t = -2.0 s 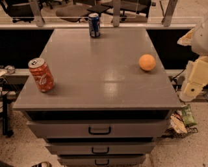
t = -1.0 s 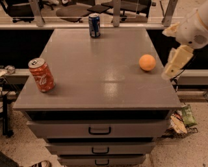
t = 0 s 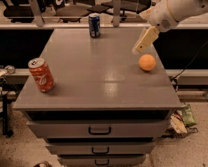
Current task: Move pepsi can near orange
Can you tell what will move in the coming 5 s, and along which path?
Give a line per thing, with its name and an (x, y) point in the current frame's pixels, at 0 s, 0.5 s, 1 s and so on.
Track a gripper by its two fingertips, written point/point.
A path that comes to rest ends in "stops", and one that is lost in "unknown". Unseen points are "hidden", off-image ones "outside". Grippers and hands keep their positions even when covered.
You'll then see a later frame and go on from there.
blue pepsi can: (94, 25) (94, 25) (94, 25) (94, 25) (94, 25) (94, 25) (94, 25) (94, 25) (94, 25) (93, 25) (100, 23)
robot gripper: (135, 52)/(140, 14) (121, 49)/(132, 14) (107, 43)/(121, 13) (99, 39)/(112, 17) (96, 36)/(106, 19) (94, 35)/(103, 19) (89, 33)/(98, 19) (84, 33)/(93, 19) (82, 33)/(91, 20) (86, 29)/(89, 22) (94, 27)/(96, 21)

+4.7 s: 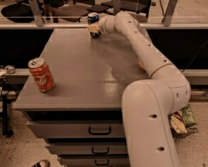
blue pepsi can: (94, 25) (103, 23) (113, 25) (122, 28) (131, 32) (135, 37) (137, 43) (138, 47) stops
robot gripper: (88, 28)/(90, 22) (97, 27)/(100, 20) (106, 29)/(109, 22) (116, 33)/(118, 24) (125, 37)/(128, 27) (129, 42)/(132, 32) (131, 48)/(133, 38) (131, 54)/(134, 41) (132, 59)/(136, 38) (135, 54)/(144, 32) (138, 48)/(151, 26)

